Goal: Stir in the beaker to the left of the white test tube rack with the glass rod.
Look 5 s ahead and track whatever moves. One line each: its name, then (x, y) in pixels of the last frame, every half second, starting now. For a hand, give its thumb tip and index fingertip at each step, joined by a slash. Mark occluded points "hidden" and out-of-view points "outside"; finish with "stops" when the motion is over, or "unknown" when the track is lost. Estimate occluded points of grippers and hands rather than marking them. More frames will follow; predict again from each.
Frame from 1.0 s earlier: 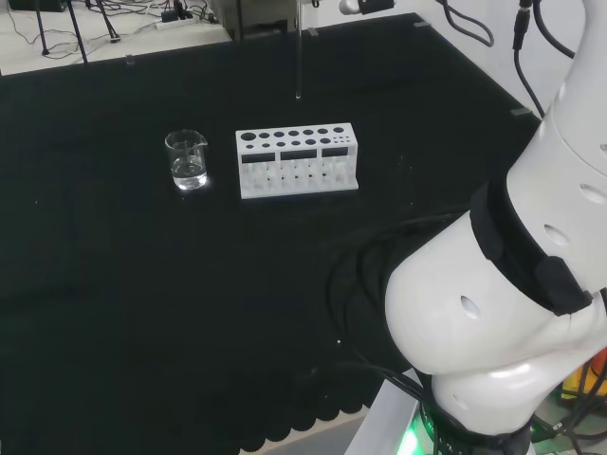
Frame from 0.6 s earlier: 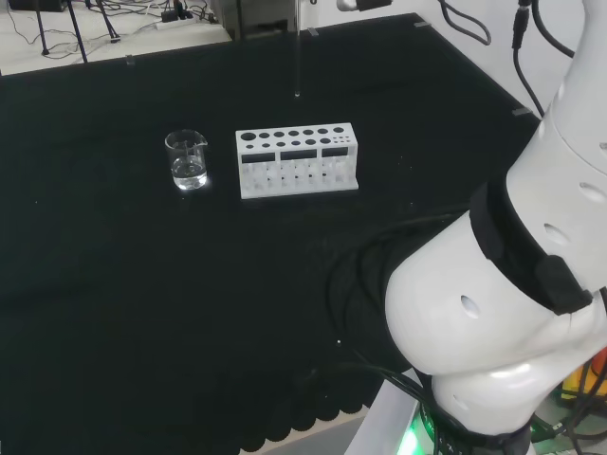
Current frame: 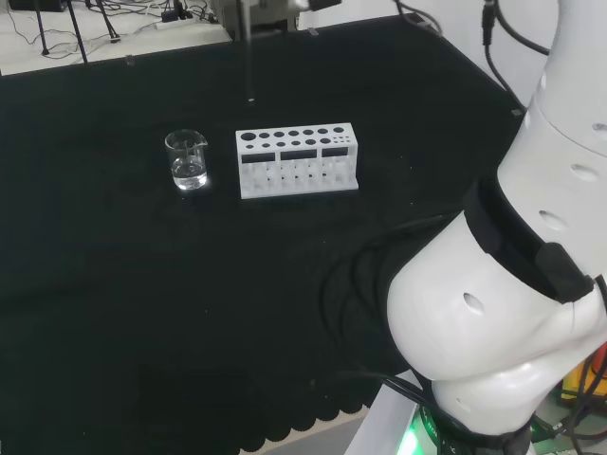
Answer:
glass rod: (248, 44) (215, 58) (187, 61) (182, 77) (179, 96) (179, 115) (175, 122) (170, 129) (186, 118) (184, 127) (172, 126)
five-fingered robot hand: outside (215, 9)/(209, 11) (185, 10)/(177, 13) (180, 25)/(171, 27) (178, 41)/(170, 44) (177, 62)/(170, 64) (173, 69)/(165, 72) (169, 77)/(160, 80) (187, 66)/(179, 69) (184, 75)/(176, 78) (172, 74)/(163, 76)

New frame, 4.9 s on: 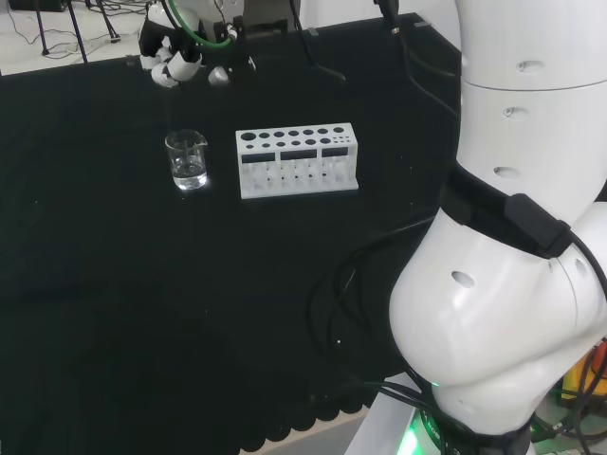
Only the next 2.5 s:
glass rod: (170, 127) (183, 120) (185, 127) stops
five-fingered robot hand: (169, 75)/(160, 78) (183, 68)/(175, 71) (186, 75)/(178, 78) stops

